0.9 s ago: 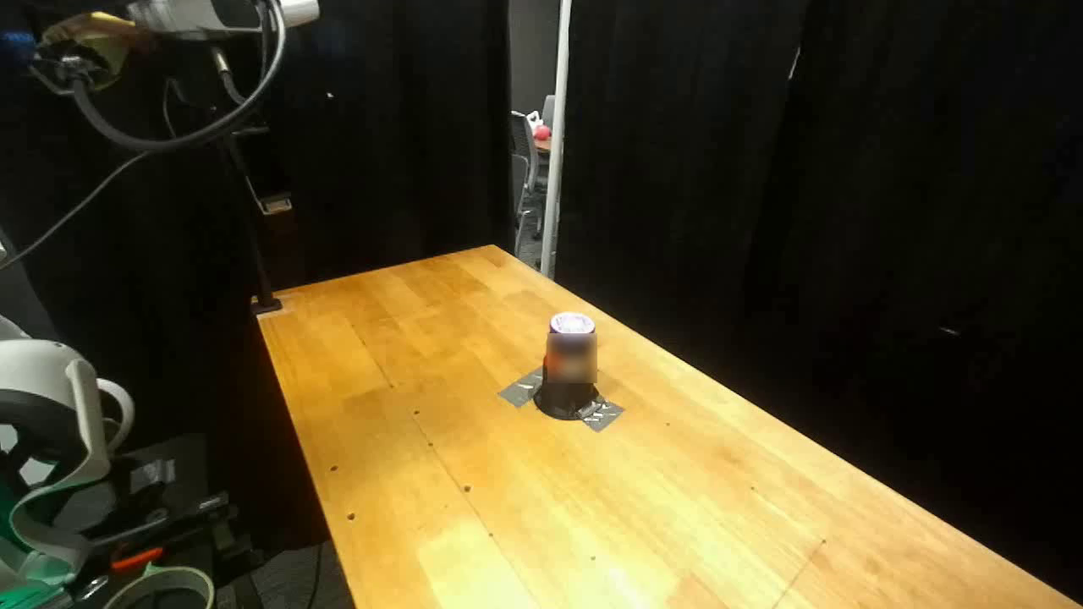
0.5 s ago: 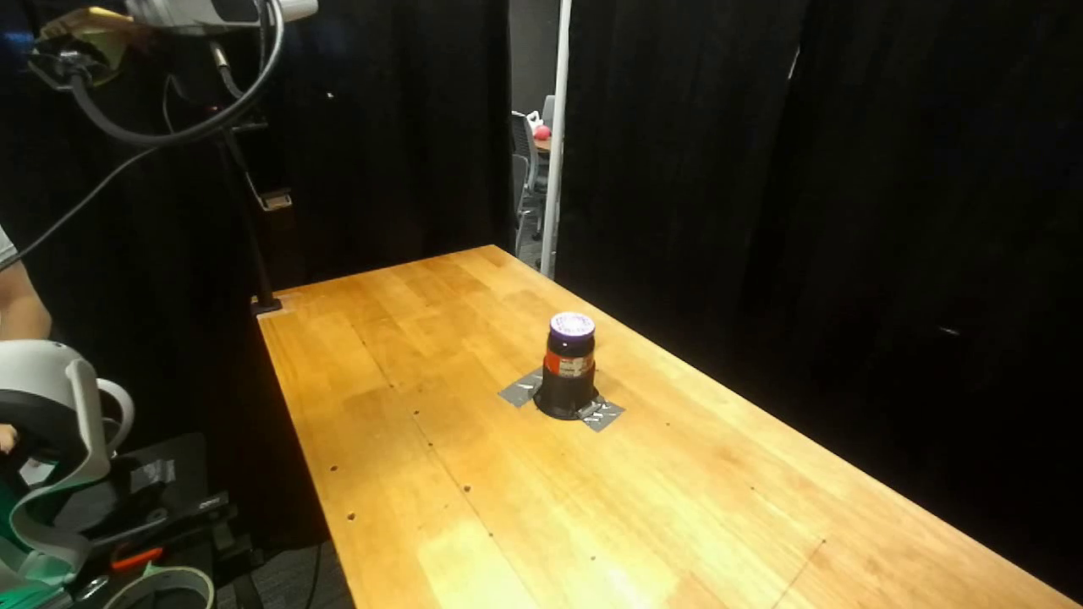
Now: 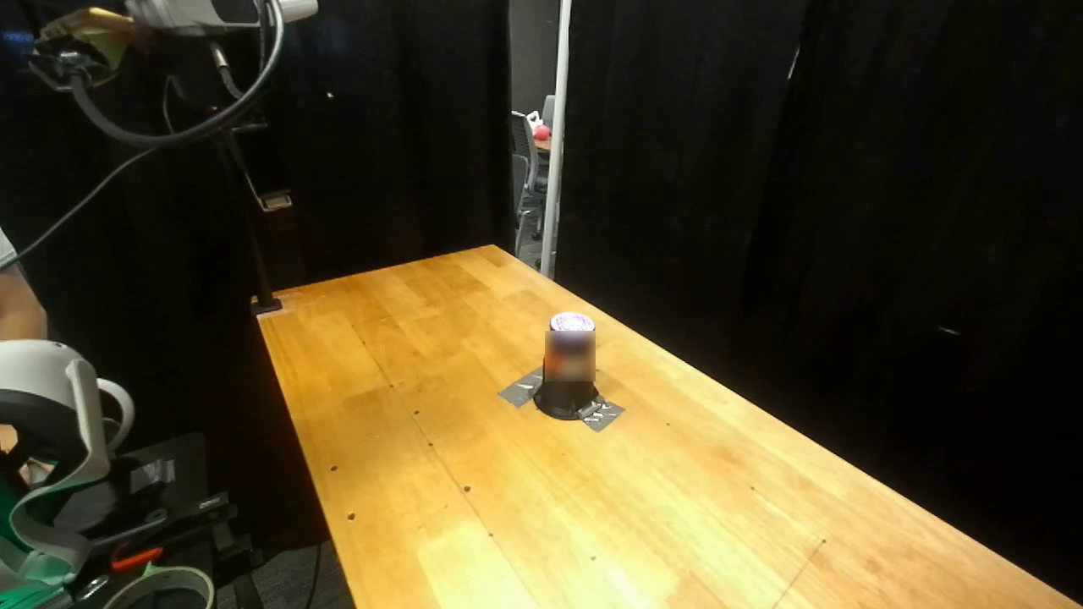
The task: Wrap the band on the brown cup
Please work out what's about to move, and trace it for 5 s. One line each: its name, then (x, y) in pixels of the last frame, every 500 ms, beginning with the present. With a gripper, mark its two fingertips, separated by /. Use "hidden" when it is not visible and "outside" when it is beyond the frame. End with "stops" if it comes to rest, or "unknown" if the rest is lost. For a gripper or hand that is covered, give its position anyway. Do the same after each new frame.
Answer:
thin rubber band: (276, 203) (377, 205) (518, 244) (573, 289) (587, 312) (592, 330) (590, 340) (576, 337) (559, 337) (567, 350) (568, 352)
gripper: (285, 224)/(267, 190) (384, 226)/(359, 204) (518, 245)/(483, 226) (580, 294)/(545, 270) (598, 323)/(565, 296) (606, 349)/(573, 320) (604, 360)/(572, 330) (590, 355)/(559, 323) (556, 358)/(528, 321) (554, 375)/(527, 336) (540, 372)/(512, 335)

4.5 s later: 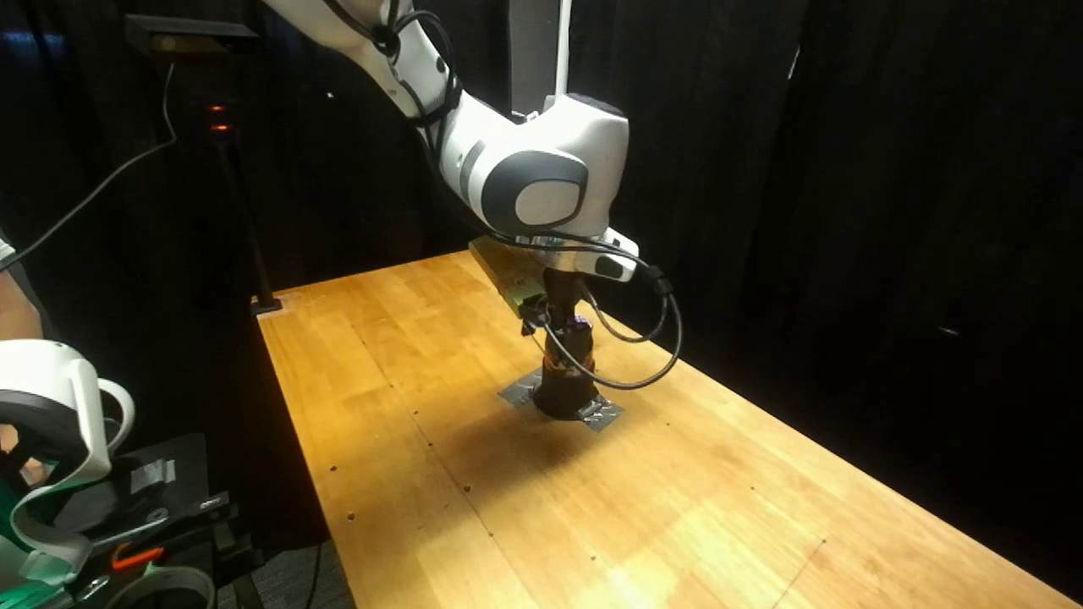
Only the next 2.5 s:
gripper: (553, 375)/(526, 336) (541, 373)/(514, 336) (521, 358)/(507, 340) (524, 351)/(521, 347) (523, 335)/(519, 330) (535, 309)/(532, 304)

